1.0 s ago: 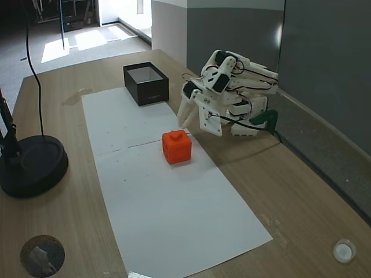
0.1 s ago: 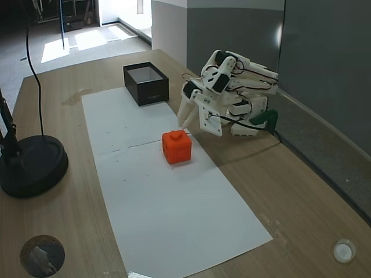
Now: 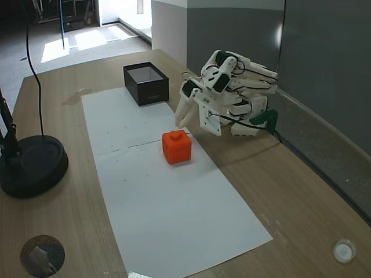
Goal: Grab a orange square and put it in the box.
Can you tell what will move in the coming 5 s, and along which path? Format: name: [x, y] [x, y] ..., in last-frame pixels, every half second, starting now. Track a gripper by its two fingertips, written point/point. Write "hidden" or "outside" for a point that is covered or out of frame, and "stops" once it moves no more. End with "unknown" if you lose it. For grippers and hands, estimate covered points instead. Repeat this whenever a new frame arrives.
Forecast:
orange cube: [177, 147] [177, 147] [177, 147] [177, 147] [177, 147] [178, 146] [183, 145] [179, 133] [151, 75] [144, 63] [145, 78]
white robot gripper: [176, 126]/[179, 127] [151, 80]/[168, 101] [158, 93]/[184, 102] [159, 129]/[187, 116] [157, 143]/[188, 128] [160, 147]/[189, 134] [169, 150]/[190, 138] [170, 137]/[184, 129] [144, 76]/[154, 76] [138, 65]/[147, 65] [142, 62]/[152, 62]

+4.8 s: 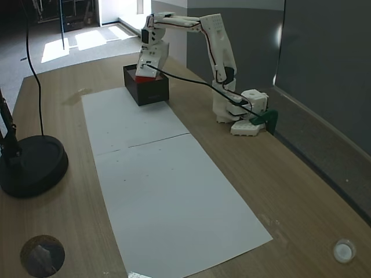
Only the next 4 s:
orange cube: [146, 75] [145, 81] [145, 85] stops
white robot gripper: [140, 77]/[151, 75] [147, 39]/[153, 41] [168, 18]/[171, 22] [202, 24]/[202, 28] [189, 37]/[190, 42] [177, 58]/[178, 63] [168, 104]/[170, 107] [177, 127]/[180, 129] [179, 126]/[182, 128]

